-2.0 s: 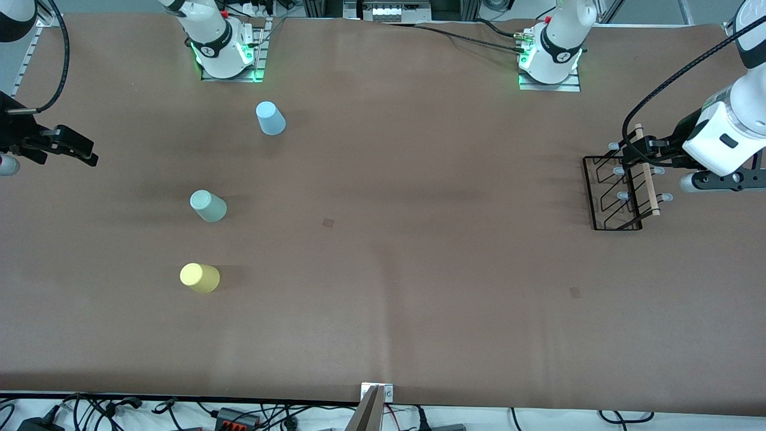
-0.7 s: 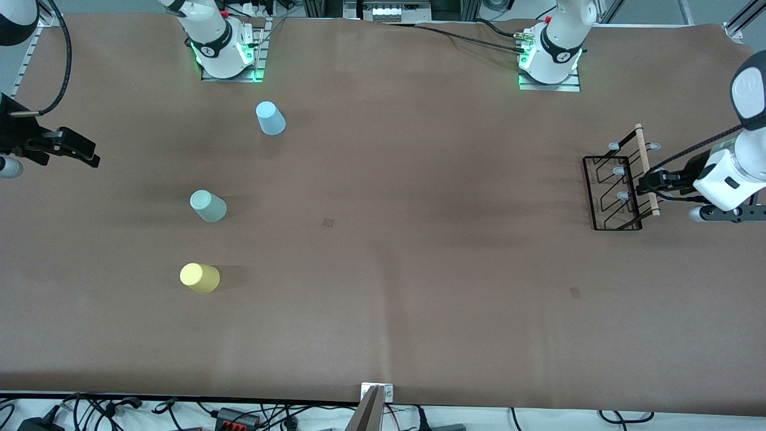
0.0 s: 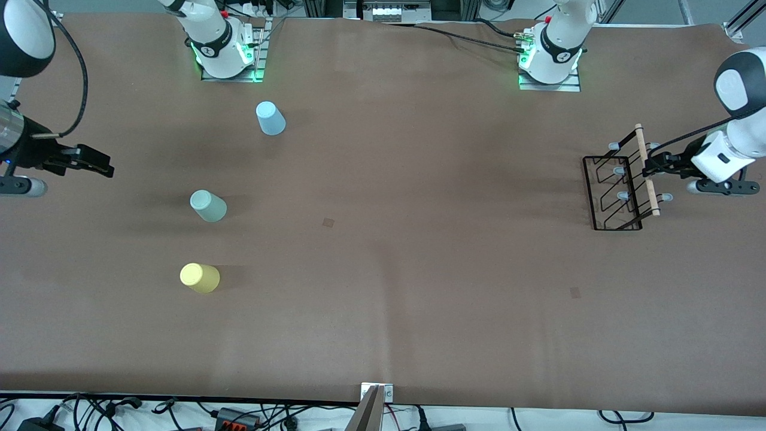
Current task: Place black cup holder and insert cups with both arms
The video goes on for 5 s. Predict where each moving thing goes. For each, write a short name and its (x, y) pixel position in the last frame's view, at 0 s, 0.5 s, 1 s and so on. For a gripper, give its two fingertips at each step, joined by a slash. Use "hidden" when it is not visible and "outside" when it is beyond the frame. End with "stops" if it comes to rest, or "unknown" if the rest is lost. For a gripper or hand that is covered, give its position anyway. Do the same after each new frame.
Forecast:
black wire cup holder with wooden handle: (624, 186) (624, 186) (624, 186) (623, 184) (622, 181) (592, 178) (497, 177) (420, 176) (400, 177) (395, 174) (393, 176)
robot's left gripper: (646, 175)/(681, 177) (635, 170)/(663, 172) (639, 170)/(650, 171) (641, 169)/(647, 170) (640, 165)/(646, 165) (611, 161)/(618, 162) (506, 163)/(513, 163) (424, 162)/(430, 163) (394, 163)/(400, 164) stops
robot's right gripper: (65, 171)/(109, 173) (98, 184)/(139, 184) (109, 186)/(147, 186) (118, 186)/(156, 186) (141, 193)/(177, 191) (148, 208)/(184, 206) (157, 207)/(192, 206) (179, 198)/(211, 198) (184, 204)/(216, 204) stops

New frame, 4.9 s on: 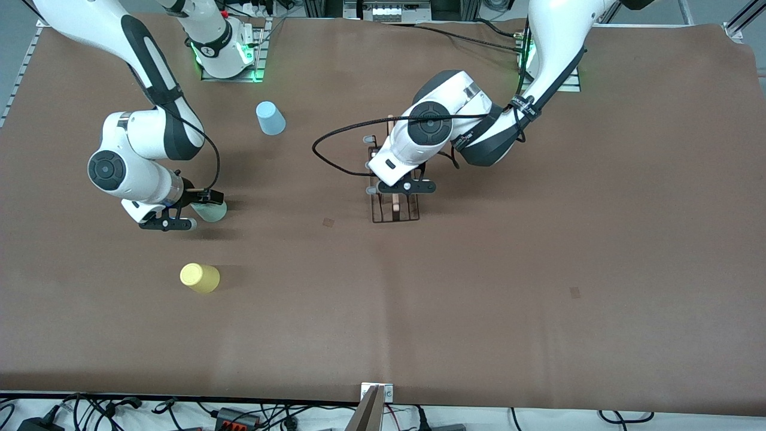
pale green cup: (208, 206) (208, 206) (207, 208) (205, 210) (202, 211) (252, 196) (315, 166) hidden hidden hidden hidden
robot's left gripper: (389, 162)/(395, 162) (384, 159)/(407, 158) (441, 161)/(480, 154) (587, 176)/(629, 167) (595, 167)/(641, 158) (608, 170)/(655, 163) (621, 164)/(667, 159) (630, 169)/(676, 163) stops
robot's right gripper: (186, 201)/(217, 202) (186, 200)/(216, 202) (186, 200)/(216, 201) (191, 201)/(212, 202) (175, 203)/(199, 204) (226, 193)/(252, 189) (297, 163)/(322, 157) (335, 137)/(359, 131) (339, 138)/(363, 132) stops

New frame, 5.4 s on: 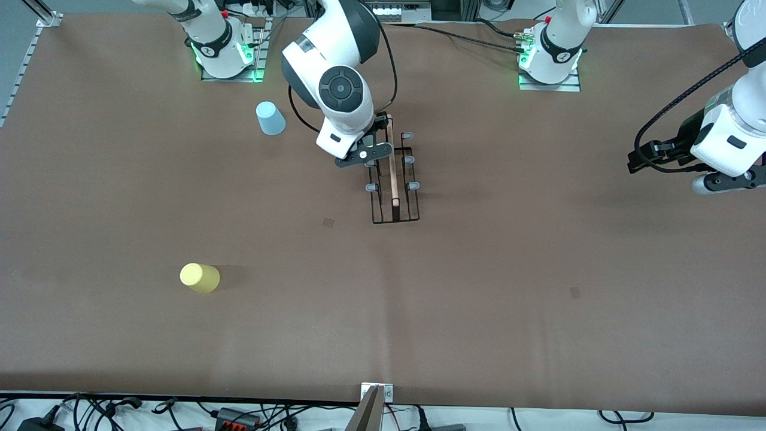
robot's right gripper: (348, 137)/(371, 131) (351, 139)/(374, 133) (354, 141)/(376, 135) (353, 145)/(381, 138) (354, 141)/(389, 135) (288, 172)/(327, 175) (202, 222)/(238, 232) (173, 257)/(209, 266) (168, 275)/(202, 283) (174, 275)/(206, 283) (175, 276)/(208, 282)

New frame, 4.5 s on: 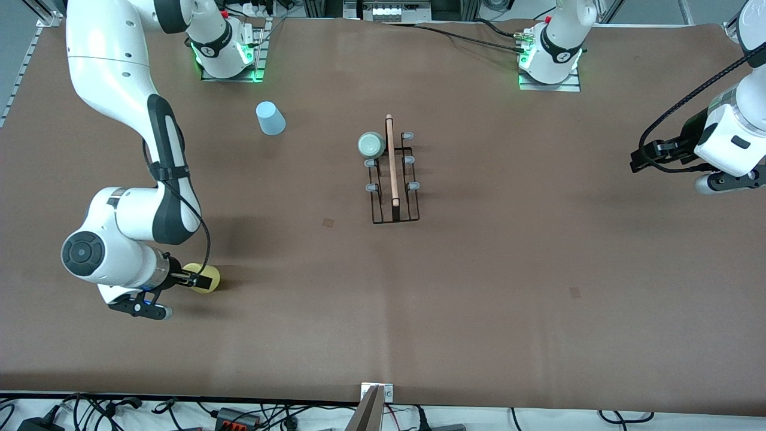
yellow cup: (200, 278) (200, 278) (200, 278) (200, 278) (203, 277) (218, 268) (270, 249) (327, 222) (360, 200) (371, 193) (374, 192)
robot's right gripper: (173, 275)/(205, 283) (176, 276)/(208, 282) (176, 276)/(207, 282) (180, 277)/(206, 281) (183, 278)/(205, 281) (190, 271)/(214, 272) (252, 250)/(277, 244) (308, 225)/(333, 217) (344, 201)/(370, 194) (354, 198)/(379, 190) (357, 197)/(381, 189)

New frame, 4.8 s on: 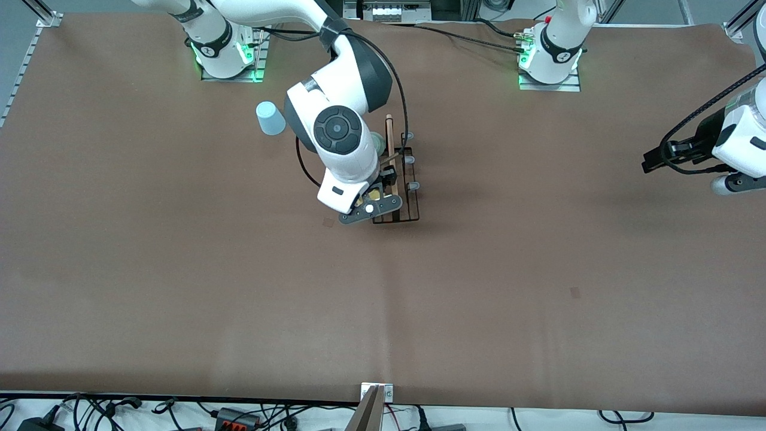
robot's left gripper: (646, 169)/(691, 161) (647, 169)/(692, 161) (650, 169)/(695, 161) (657, 170)/(701, 165) (660, 171)/(702, 167) stops
robot's right gripper: (356, 197)/(380, 190) (358, 195)/(382, 188) (355, 195)/(378, 187) (355, 196)/(378, 189) (356, 198)/(379, 190) (346, 195)/(380, 184) (319, 197)/(358, 188) (244, 217)/(287, 216) (193, 227)/(236, 229) (136, 234)/(177, 239) (90, 224)/(133, 228)

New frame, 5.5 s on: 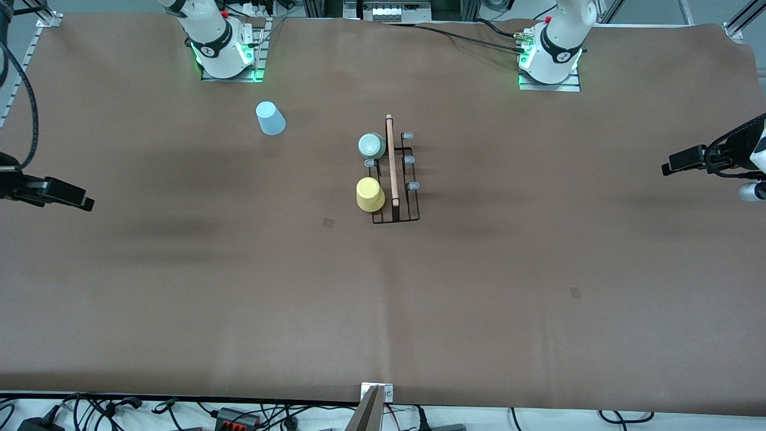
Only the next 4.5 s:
robot's left gripper: (665, 172)/(706, 170) (665, 172)/(706, 170) (666, 172)/(707, 170) (666, 172)/(707, 170) (666, 172)/(707, 170) (666, 172)/(707, 170) (666, 172)/(706, 171) (648, 173)/(691, 170) stops
robot's right gripper: (47, 203)/(91, 207) (33, 194)/(81, 198) (49, 181)/(95, 184) (51, 162)/(97, 164) (50, 154)/(96, 157) stops

